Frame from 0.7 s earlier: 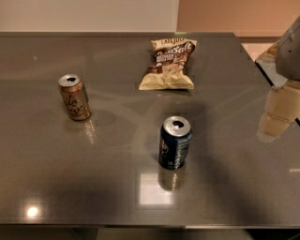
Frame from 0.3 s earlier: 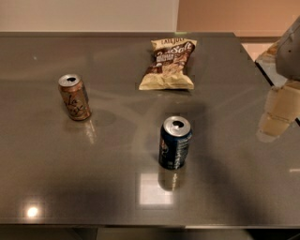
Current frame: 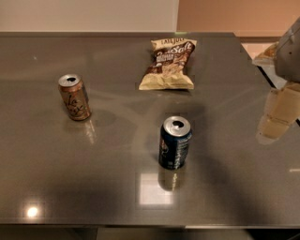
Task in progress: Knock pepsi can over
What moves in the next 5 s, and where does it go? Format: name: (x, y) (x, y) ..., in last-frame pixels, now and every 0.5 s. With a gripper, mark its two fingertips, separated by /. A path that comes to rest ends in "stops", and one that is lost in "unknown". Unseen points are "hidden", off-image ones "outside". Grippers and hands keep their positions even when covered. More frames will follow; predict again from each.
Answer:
blue pepsi can: (175, 143) (175, 143) (175, 143) (175, 143) (175, 143) (175, 143) (174, 141) (173, 137) (175, 133) (177, 130) (181, 128)
robot gripper: (262, 141)/(253, 62) (248, 151)/(233, 69) (225, 160)/(207, 77) (203, 167)/(186, 88) (191, 169)/(174, 95) (185, 168)/(169, 101) (178, 157)/(166, 112) (173, 146)/(165, 118) (173, 141)/(166, 113) (174, 139)/(168, 111) (178, 136)/(171, 109)

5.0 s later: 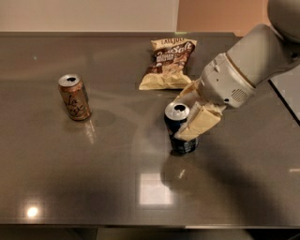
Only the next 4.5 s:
blue pepsi can: (181, 128) (184, 127) (188, 126) (193, 119) (201, 116) (208, 115) (210, 117) (211, 120) (211, 122) (211, 124)
robot gripper: (178, 136)/(171, 109) (181, 136)/(174, 108) (184, 135)/(177, 107) (188, 130)/(182, 100) (196, 127)/(189, 96) (204, 126)/(195, 96) (206, 127)/(198, 97) (205, 131)/(198, 101) (205, 134)/(199, 105) (204, 136)/(199, 108)

